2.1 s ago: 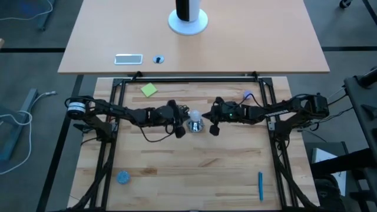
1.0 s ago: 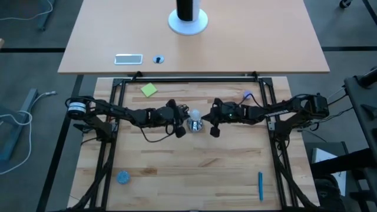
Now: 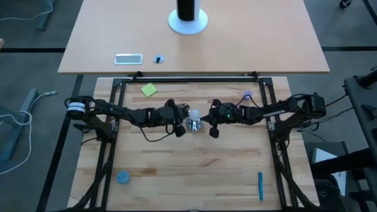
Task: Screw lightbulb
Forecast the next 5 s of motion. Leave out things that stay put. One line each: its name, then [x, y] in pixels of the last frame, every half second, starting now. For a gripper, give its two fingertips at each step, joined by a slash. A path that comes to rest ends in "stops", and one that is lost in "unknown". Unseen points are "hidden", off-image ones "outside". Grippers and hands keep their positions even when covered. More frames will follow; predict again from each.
bundled black power cord: [183, 109] [183, 109] [183, 109] [184, 108] [189, 107] stops

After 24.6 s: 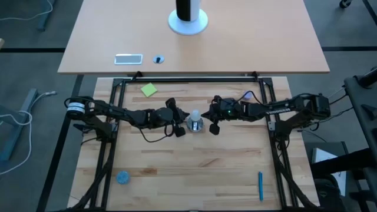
white light bulb: [196, 117] [196, 117] [196, 117] [196, 117] [197, 117] [214, 126] [232, 137] [233, 140] [234, 140] hidden [234, 136]
robot's right gripper: [202, 116]/[202, 116] [203, 113]/[203, 113] [202, 114]/[202, 114] [203, 117]/[203, 117] [202, 112]/[202, 112] [208, 115]/[208, 115] [211, 117]/[211, 117] [230, 125]/[230, 125] [232, 138]/[233, 132] [231, 145]/[232, 135] [232, 140]/[232, 134]

